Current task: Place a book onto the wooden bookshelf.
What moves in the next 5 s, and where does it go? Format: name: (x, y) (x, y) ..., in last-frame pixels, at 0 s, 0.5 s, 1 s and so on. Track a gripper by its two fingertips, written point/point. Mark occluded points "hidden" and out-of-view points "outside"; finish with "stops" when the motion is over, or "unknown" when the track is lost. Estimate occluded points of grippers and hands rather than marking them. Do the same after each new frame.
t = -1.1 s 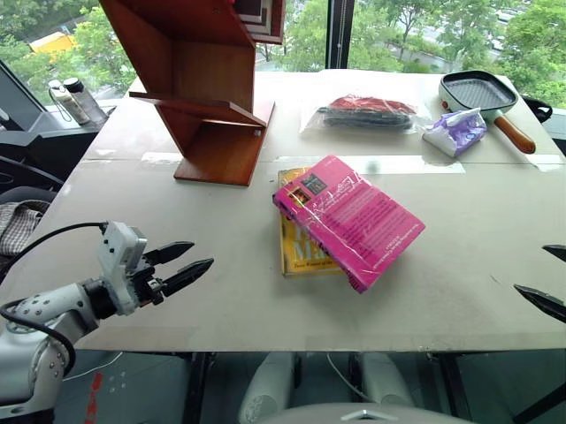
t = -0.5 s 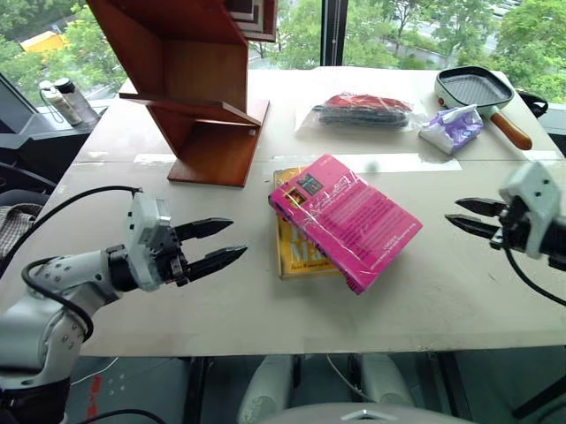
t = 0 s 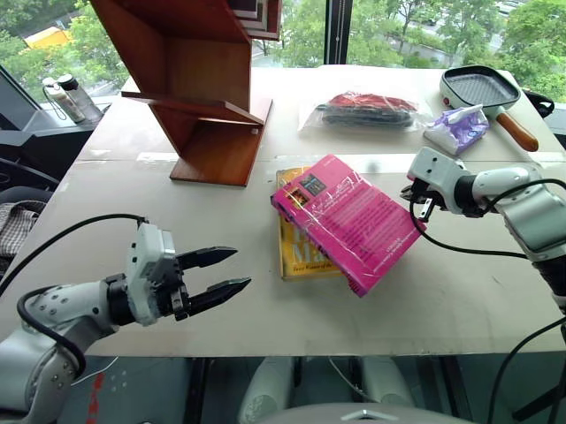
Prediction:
pink book: (347, 220) (328, 233) (317, 242) (315, 244) (315, 244) (318, 243) (305, 201) (259, 103) (204, 26) (168, 89) (159, 95)
left gripper: (238, 251)/(251, 279) (232, 263)/(247, 290) (224, 267)/(240, 287) (227, 264)/(237, 266) (253, 255)/(259, 244) (274, 245)/(280, 233) (262, 201)/(267, 191) (229, 105)/(229, 95) (202, 29)/(199, 21) (209, 79)/(213, 98) (181, 37)/(200, 106)
right gripper: (402, 190)/(400, 195) (362, 193)/(360, 197) (356, 191)/(354, 196) (411, 205)/(410, 243) (438, 211)/(438, 273) (432, 208)/(431, 272) (438, 189)/(429, 248) (479, 145)/(458, 196) (525, 105)/(495, 149) (509, 115)/(482, 157) (506, 125)/(477, 168)

